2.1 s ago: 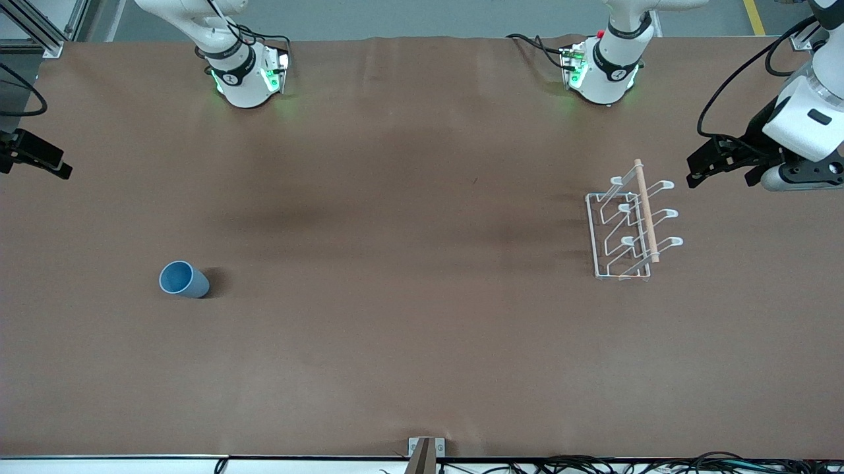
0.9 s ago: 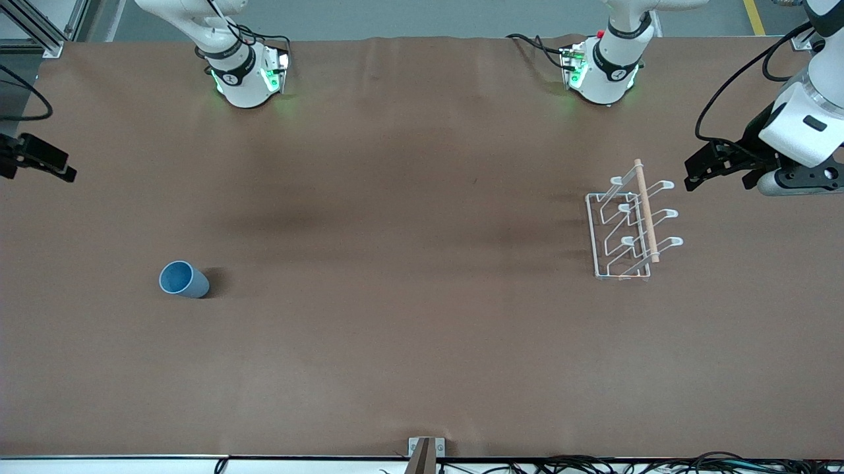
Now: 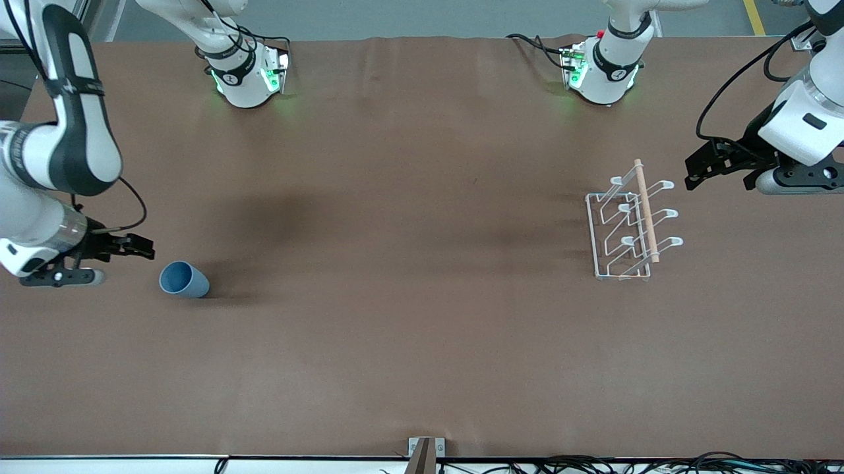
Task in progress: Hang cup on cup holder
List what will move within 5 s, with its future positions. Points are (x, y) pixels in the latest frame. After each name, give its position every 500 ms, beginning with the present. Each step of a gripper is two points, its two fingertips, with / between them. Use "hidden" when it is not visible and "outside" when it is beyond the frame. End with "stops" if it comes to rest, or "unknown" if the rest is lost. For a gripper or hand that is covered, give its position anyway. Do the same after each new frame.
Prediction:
blue cup: (183, 279) (184, 279) (184, 279) (183, 279) (177, 278) (192, 267) (272, 234) (350, 202) (405, 173) (421, 162) (421, 162)
robot's left gripper: (689, 186)/(744, 186) (695, 178)/(750, 177) (699, 179)/(753, 177) (700, 179)/(754, 177) (700, 179)/(754, 178) (700, 179)/(754, 178) (700, 180)/(755, 179) (688, 180)/(744, 192) (623, 160)/(663, 197) (509, 120)/(531, 166) (447, 128)/(462, 171)
robot's right gripper: (106, 256)/(147, 254) (133, 269)/(171, 265) (144, 278)/(180, 275) (165, 282)/(172, 282) (161, 281)/(163, 281) (172, 272)/(174, 271) (263, 238)/(264, 237) (344, 204)/(345, 203) (400, 174)/(401, 174) (413, 164)/(414, 164) (413, 164)/(414, 164)

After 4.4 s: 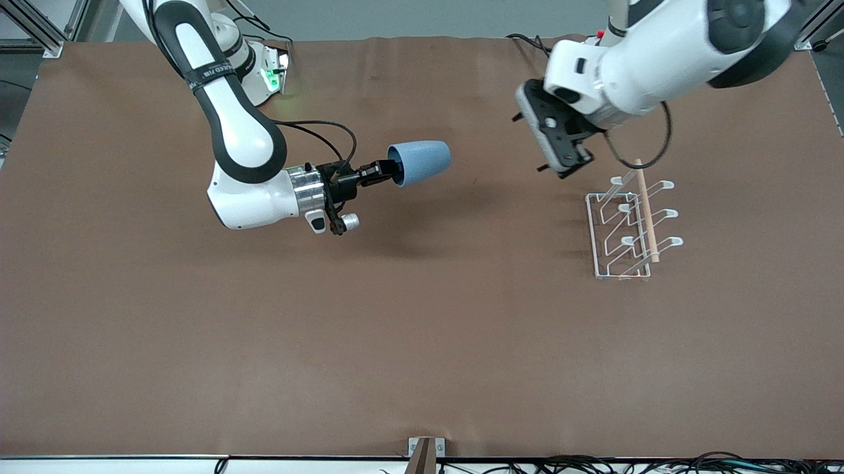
blue cup: (421, 162) (421, 162) (421, 162) (422, 163) (422, 163) (425, 166) (449, 179) (525, 194) (597, 198) (634, 218) (643, 231)
robot's left gripper: (519, 122)/(543, 168) (454, 127)/(470, 171) (426, 131)/(440, 173) (415, 144)/(432, 185) (411, 147)/(424, 179) (411, 148)/(424, 180) (433, 159)/(445, 191) (524, 176)/(540, 208) (601, 183)/(615, 215) (645, 208)/(651, 240) (657, 219)/(657, 251)
robot's right gripper: (413, 164)/(414, 163) (413, 164)/(414, 164) (413, 164)/(414, 164) (414, 166)/(415, 165) (415, 164)/(416, 164) (415, 165)/(416, 164) (401, 175)/(412, 169) (314, 222)/(330, 219) (197, 249)/(226, 249) (110, 245)/(151, 247) (28, 200)/(77, 207)

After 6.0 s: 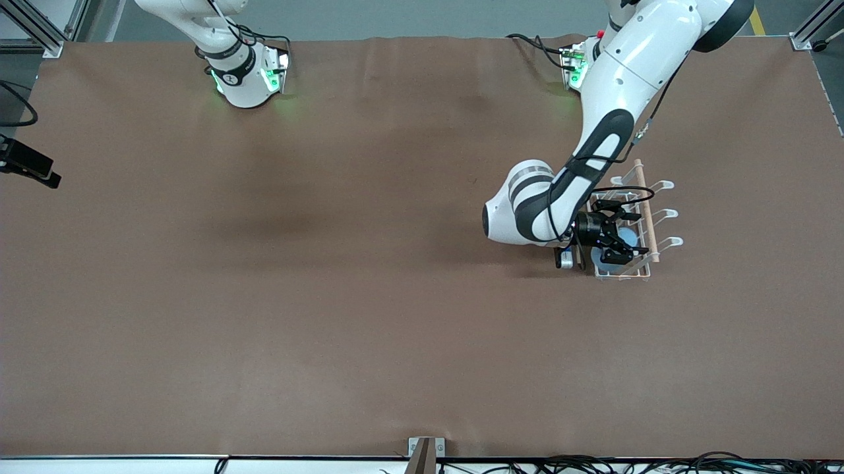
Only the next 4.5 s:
robot's left gripper: (641, 219)/(648, 249) (639, 214)/(655, 248) (653, 208)/(687, 237) (672, 204)/(726, 223) (676, 194)/(732, 197) (706, 170)/(762, 169) (721, 167)/(781, 166) (723, 172)/(780, 167) (723, 171)/(780, 167) (727, 174)/(784, 174)

